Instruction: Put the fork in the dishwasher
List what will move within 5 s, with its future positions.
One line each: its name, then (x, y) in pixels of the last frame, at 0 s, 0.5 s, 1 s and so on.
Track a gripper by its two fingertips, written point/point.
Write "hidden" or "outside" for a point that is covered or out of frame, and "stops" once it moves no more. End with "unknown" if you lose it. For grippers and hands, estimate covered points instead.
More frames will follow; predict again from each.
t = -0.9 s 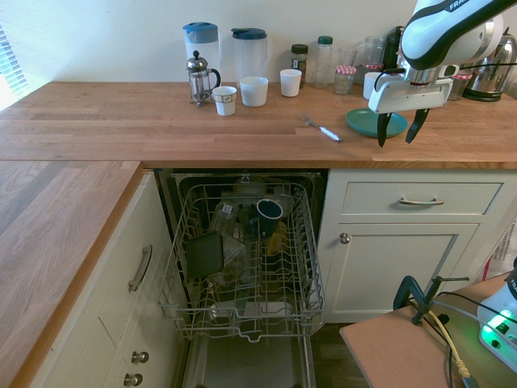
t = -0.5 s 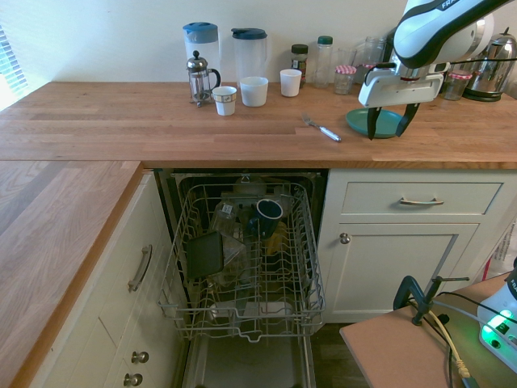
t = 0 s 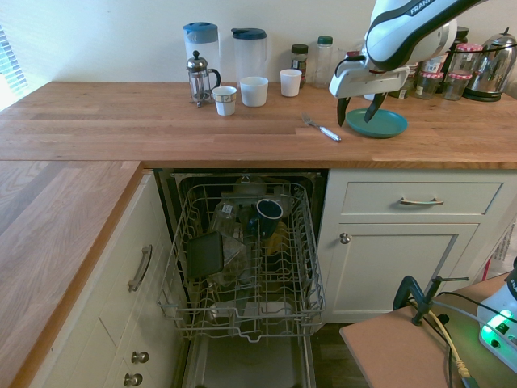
fork with white handle: (322, 129) (322, 129) (322, 129) (322, 129) (322, 129) (322, 129) (323, 127) (317, 128) (304, 137) (292, 170) (279, 203)
robot gripper: (340, 126)/(365, 122) (318, 122)/(340, 117) (309, 127)/(329, 121) (308, 132)/(326, 125) (311, 133)/(326, 128) (316, 132)/(325, 128) (319, 128)/(324, 125) (313, 127)/(318, 125) (301, 135)/(305, 134) (288, 168)/(294, 167) (276, 201)/(283, 200)

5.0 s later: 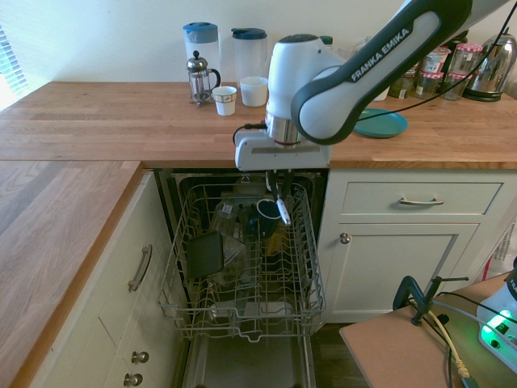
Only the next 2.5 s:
fork with white handle: (279, 203) (279, 246) (281, 260) (279, 269) (272, 275) (267, 279)
robot gripper: (276, 201)/(283, 200) (276, 243)/(282, 242) (277, 256)/(283, 255) (275, 263)/(284, 262) (268, 261)/(284, 260) (263, 260)/(284, 259)

